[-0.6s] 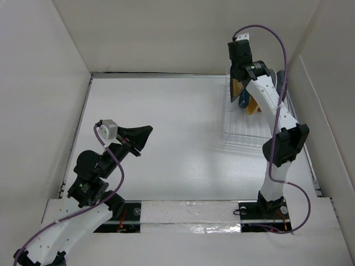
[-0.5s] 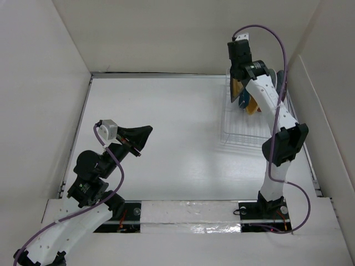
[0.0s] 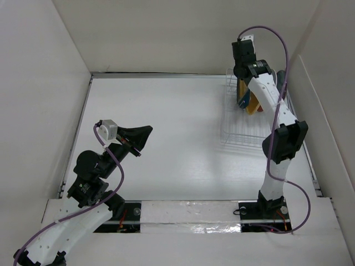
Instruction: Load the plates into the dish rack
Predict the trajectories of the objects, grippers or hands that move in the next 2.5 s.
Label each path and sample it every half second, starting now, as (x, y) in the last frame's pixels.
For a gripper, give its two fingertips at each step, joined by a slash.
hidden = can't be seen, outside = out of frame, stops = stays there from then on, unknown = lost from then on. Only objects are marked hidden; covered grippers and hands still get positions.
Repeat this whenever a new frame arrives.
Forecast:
black square plate with yellow centre: (243, 81) (237, 88) stops
robot's left gripper: (152, 125)/(152, 125) (152, 125)/(152, 125) (152, 125)/(153, 125) (154, 123)/(157, 126) (148, 119)/(155, 122) unknown
robot's right gripper: (253, 72)/(254, 72) (244, 80)/(246, 80) (238, 80)/(251, 78) (234, 74)/(244, 74) (192, 137)/(195, 135) unknown

